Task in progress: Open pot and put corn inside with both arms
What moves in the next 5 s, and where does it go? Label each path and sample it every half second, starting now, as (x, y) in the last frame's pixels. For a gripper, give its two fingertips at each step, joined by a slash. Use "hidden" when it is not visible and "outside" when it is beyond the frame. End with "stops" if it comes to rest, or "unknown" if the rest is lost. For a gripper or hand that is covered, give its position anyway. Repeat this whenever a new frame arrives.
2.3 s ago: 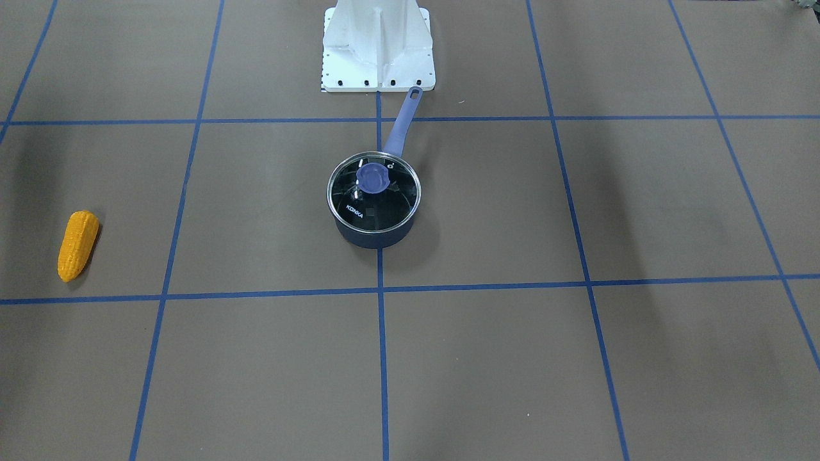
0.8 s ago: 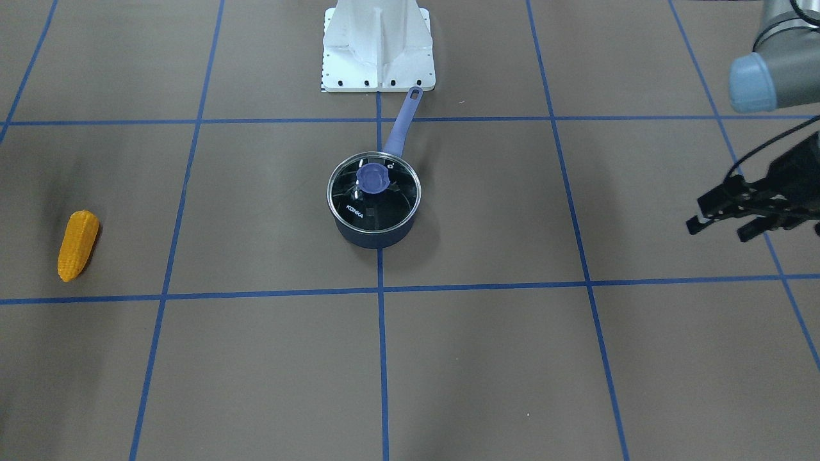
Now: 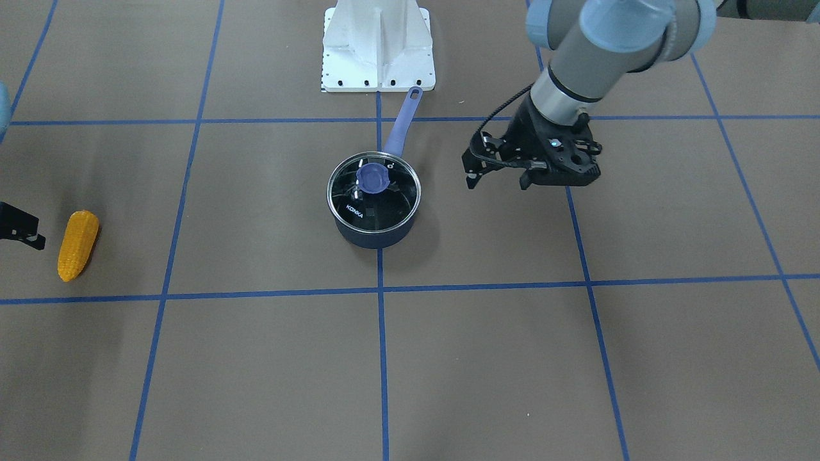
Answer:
robot's left gripper: (513, 184)/(465, 182) (438, 149)/(389, 150) (409, 142)/(360, 143) (396, 146)/(348, 148) (396, 156)/(348, 158) (393, 164)/(346, 167) (393, 178)/(346, 181) (393, 182)/(348, 185) (392, 186)/(352, 188) stops
robot's right gripper: (42, 245)/outside (53, 244)/outside (67, 250)/(13, 258) (85, 255)/(34, 262) (89, 253)/(39, 260) stops

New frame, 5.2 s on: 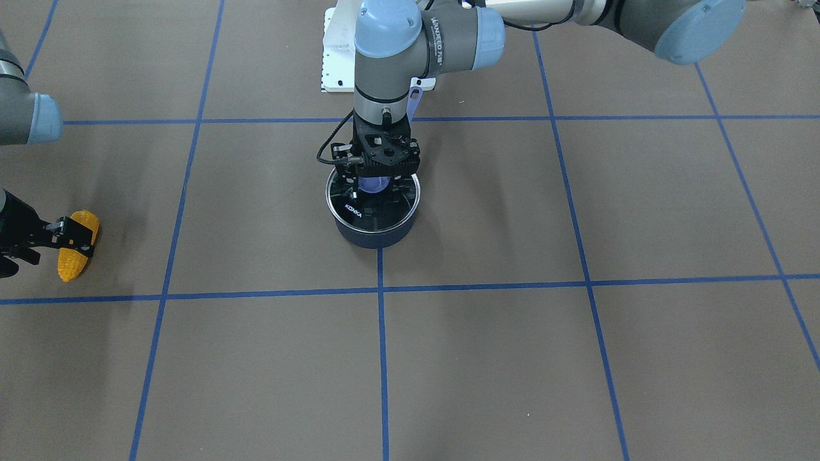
glass lid with blue knob: (374, 191) (396, 186) (433, 189) (496, 205) (556, 219) (614, 232) (672, 244) (685, 224) (685, 216) (684, 210) (680, 211)
yellow corn cob: (78, 245) (78, 245) (78, 245) (78, 245) (84, 240) (92, 235) (101, 229) (147, 220) (166, 218) (183, 216) (207, 214)
robot's left gripper: (388, 187)/(358, 189) (398, 177)/(366, 179) (451, 182)/(417, 183) (525, 200)/(491, 199) (583, 216)/(549, 214) (651, 228)/(617, 224) (696, 245)/(664, 240) (704, 225)/(676, 218) (706, 211)/(678, 204) stops
robot's right gripper: (91, 253)/(41, 260) (94, 253)/(44, 260) (97, 258)/(49, 264) (100, 257)/(56, 263) (93, 258)/(74, 260) (99, 252)/(79, 255) (117, 246)/(96, 248) (157, 240)/(136, 241) (182, 238)/(160, 239) (197, 237)/(175, 237) (232, 235)/(211, 234)

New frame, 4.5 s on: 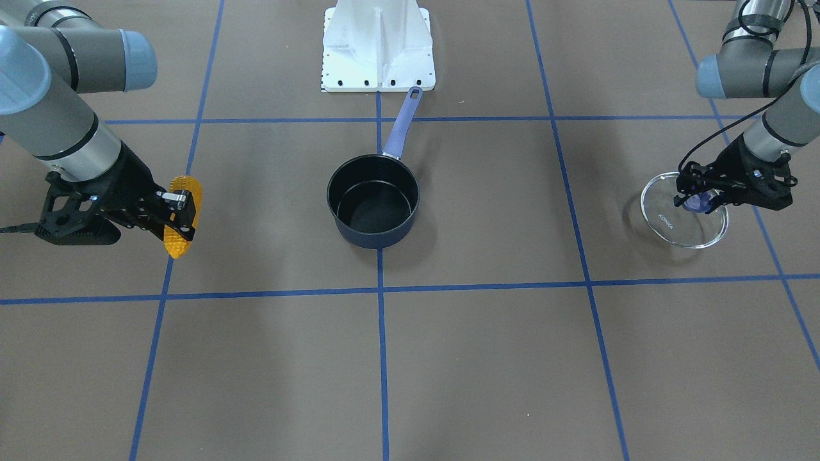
yellow corn cob: (182, 216) (206, 214) (230, 212) (262, 203) (296, 194) (328, 186) (352, 188) (371, 191) (372, 199) (374, 206) (374, 206)
robot's left gripper: (703, 211)/(676, 204) (700, 211)/(674, 205) (695, 212)/(668, 205) (696, 212)/(666, 204) (698, 209)/(658, 196) (712, 200)/(672, 186) (719, 195)/(678, 181) (721, 193)/(679, 179) (721, 193)/(680, 179) (728, 193)/(687, 179) (772, 205)/(726, 189)
robot's right gripper: (195, 238)/(174, 238) (231, 235)/(210, 234) (243, 234)/(222, 233) (251, 232)/(230, 231) (286, 222)/(265, 221) (347, 202)/(327, 200) (379, 197)/(360, 196) (377, 202)/(358, 201) (381, 206)/(352, 204) (372, 216)/(323, 214) (227, 260)/(169, 265)

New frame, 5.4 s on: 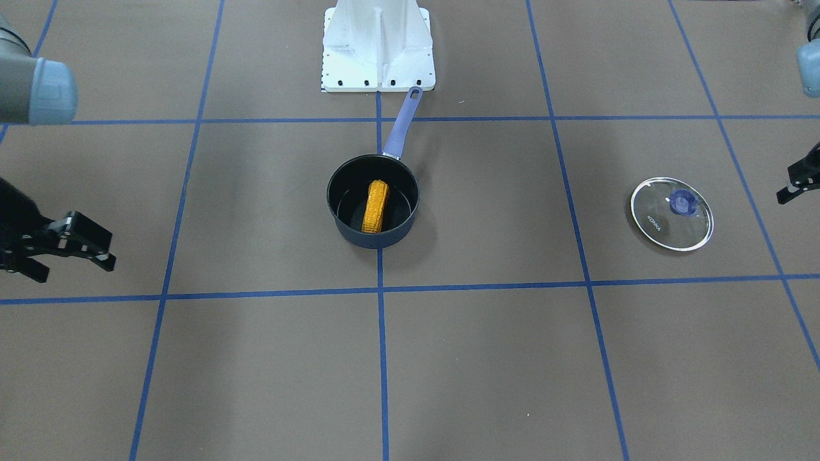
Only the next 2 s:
robot's left gripper: outside/(797, 204) outside outside outside outside
robot's right gripper: (76, 268)/(12, 280) outside outside outside outside

